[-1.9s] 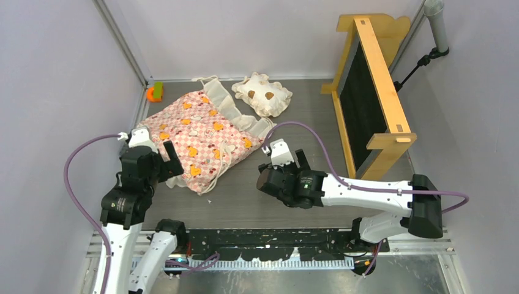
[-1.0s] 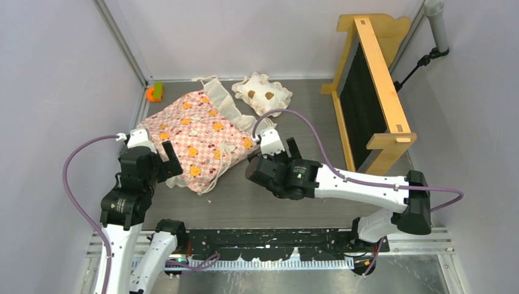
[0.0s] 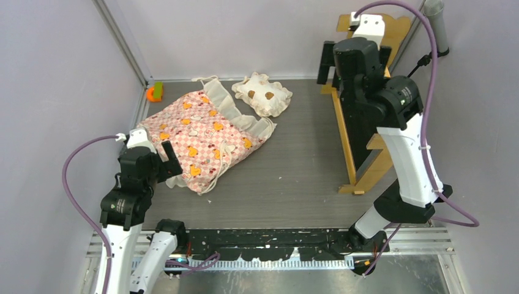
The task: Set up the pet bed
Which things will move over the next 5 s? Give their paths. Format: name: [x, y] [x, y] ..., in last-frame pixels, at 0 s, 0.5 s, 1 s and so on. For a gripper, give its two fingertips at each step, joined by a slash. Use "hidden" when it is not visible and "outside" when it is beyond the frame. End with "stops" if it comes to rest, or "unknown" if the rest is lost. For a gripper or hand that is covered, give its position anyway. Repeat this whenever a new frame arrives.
small cream frilled pillow: [262, 94] [262, 94] [262, 94] [262, 94] [262, 94] [262, 94] [262, 94] [263, 95] [260, 95] [229, 90] [163, 84]
robot's left gripper: [149, 168]/[177, 159] [151, 167]/[179, 159] [152, 167]/[179, 159] [152, 167]/[179, 159] [161, 151]/[187, 144] [207, 112]/[233, 111] [237, 93]/[260, 90] [251, 105]/[270, 95] [263, 102]/[268, 99] [242, 94]/[242, 94] [159, 101]/[173, 86]
robot's right gripper: [329, 68]/[364, 71] [373, 64]/[406, 71] [370, 79]/[400, 86] [366, 81]/[390, 86] [366, 81]/[387, 83] [366, 76]/[382, 76] stops

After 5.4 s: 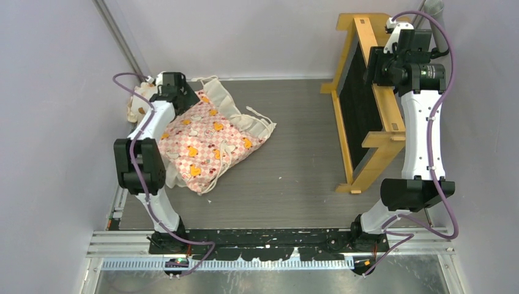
wooden pet bed frame: [369, 102] [369, 102] [369, 102] [369, 102] [350, 99] [329, 100] [312, 103] [308, 110] [306, 115] stops
pink checkered ruffled cushion: [203, 135] [203, 135] [203, 135] [197, 136] [181, 144] [171, 152] [162, 159] [159, 160] [153, 162] [154, 162] [163, 147]
robot's left gripper: [178, 115]/[196, 102] [230, 118]/[253, 118] [227, 134]/[248, 136] [227, 133]/[227, 133] [177, 124]/[177, 123] [141, 136]/[142, 135] [132, 137]/[133, 137] [125, 145]/[126, 144] [111, 157]/[112, 156] [112, 156]/[112, 156] [114, 147]/[115, 146]
robot's right gripper: [366, 77]/[382, 77] [365, 77]/[381, 77] [365, 77]/[381, 77] [364, 77]/[380, 77] [335, 75]/[351, 73] [296, 79]/[310, 74] [278, 111]/[285, 102] [271, 125]/[275, 116] [266, 133]/[270, 125] [258, 140]/[266, 128] [240, 127]/[258, 117]

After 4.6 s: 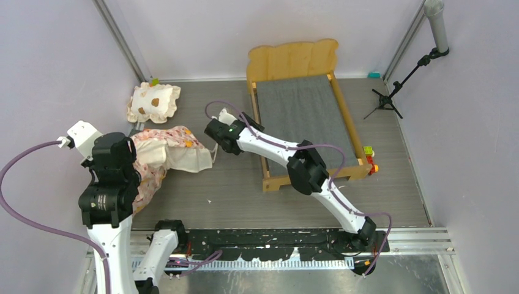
pink checkered ruffled cushion: [154, 162] [167, 140] [180, 118] [236, 116] [294, 115] [296, 115] [296, 115] [296, 115] [296, 115] [304, 109] [309, 120]
robot's left gripper: [112, 156]/[113, 155] [113, 131]/[114, 130] [189, 57]/[189, 57] [268, 90]/[289, 94] [237, 116]/[265, 124] [220, 107]/[246, 103] [234, 106]/[256, 101] [242, 114]/[262, 109] [258, 110]/[259, 110] [264, 100]/[265, 100] [269, 93]/[270, 93]
robot's right gripper: [251, 140]/[262, 128] [245, 125]/[265, 117] [286, 129]/[310, 125] [320, 127]/[347, 128] [338, 127]/[367, 130] [317, 102]/[341, 104] [309, 96]/[329, 98] [304, 99]/[322, 101] [315, 100]/[315, 100] [331, 80]/[331, 80] [348, 92]/[348, 92]

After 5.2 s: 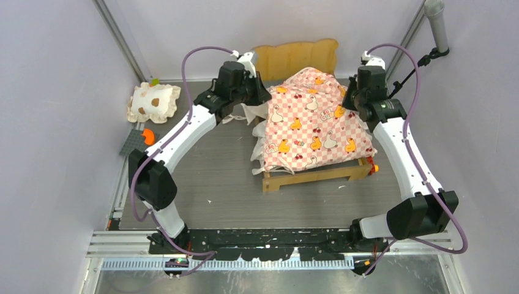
robot's left gripper: [270, 96]/[270, 96] [258, 107]/[275, 107] [249, 107]/[269, 109] [255, 100]/[278, 103] [253, 106]/[275, 104] [264, 105]/[268, 104] [269, 95]/[270, 95] [266, 84]/[270, 84] [245, 85]/[268, 85] [214, 117]/[240, 115] [193, 140]/[220, 138]
robot's right gripper: [348, 99]/[348, 99] [339, 104]/[357, 109] [345, 105]/[366, 112] [337, 100]/[360, 106] [327, 97]/[346, 101] [332, 97]/[332, 97] [336, 81]/[336, 81] [333, 74]/[341, 76] [338, 72]/[357, 78] [321, 112]/[342, 120] [340, 164]/[352, 178]

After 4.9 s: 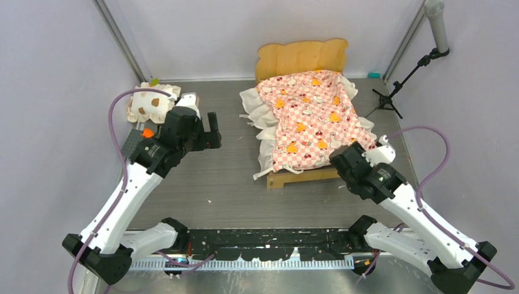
wooden pet bed frame: [312, 114] [312, 114] [312, 114] [312, 113] [287, 131] [268, 125] [259, 116] stops
pink checkered ruffled cushion: [308, 123] [308, 123] [308, 123] [308, 122] [290, 140] [271, 135] [262, 126] [261, 123] stops
robot's left gripper: [193, 138]/[220, 136] [196, 143]/[222, 142] [196, 144]/[223, 143] [197, 144]/[223, 143] [192, 147]/[219, 146] [192, 148]/[218, 149] [206, 149]/[231, 154] [252, 164]/[274, 171] [275, 164]/[291, 169] [276, 166]/[291, 171] [283, 162]/[283, 163]
robot's right gripper: [338, 159]/[351, 173] [341, 166]/[349, 180] [340, 167]/[347, 180] [339, 167]/[343, 175] [347, 174]/[347, 175] [335, 160]/[336, 161] [320, 128]/[332, 136] [332, 133]/[347, 142] [336, 150]/[350, 159] [335, 154]/[349, 163] [335, 155]/[350, 163]

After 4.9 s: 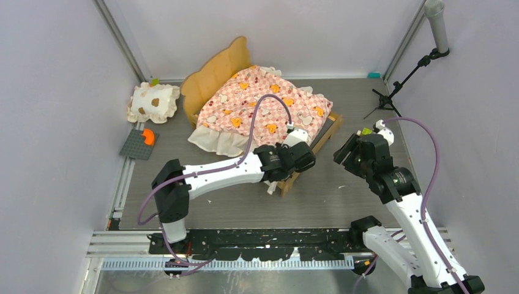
pink checkered ruffled cushion: [261, 122] [260, 116] [259, 112] [259, 109] [259, 107] [259, 106] [259, 106] [259, 106] [259, 110] [260, 115] [263, 121]
robot's left gripper: [282, 164]/[282, 165] [285, 145]/[285, 145] [283, 132]/[283, 133] [281, 125]/[281, 125] [274, 118]/[274, 118] [273, 118]/[274, 118] [273, 119]/[274, 119] [274, 118]/[275, 119] [272, 125]/[272, 125] [265, 137]/[271, 142] [244, 127]/[265, 138]
robot's right gripper: [335, 155]/[350, 163] [326, 152]/[339, 158] [313, 152]/[324, 154] [303, 149]/[310, 149] [288, 152]/[294, 149] [278, 145]/[284, 142] [269, 143]/[275, 137] [262, 144]/[266, 140] [268, 145]/[268, 145] [277, 162]/[277, 162] [279, 172]/[279, 172]

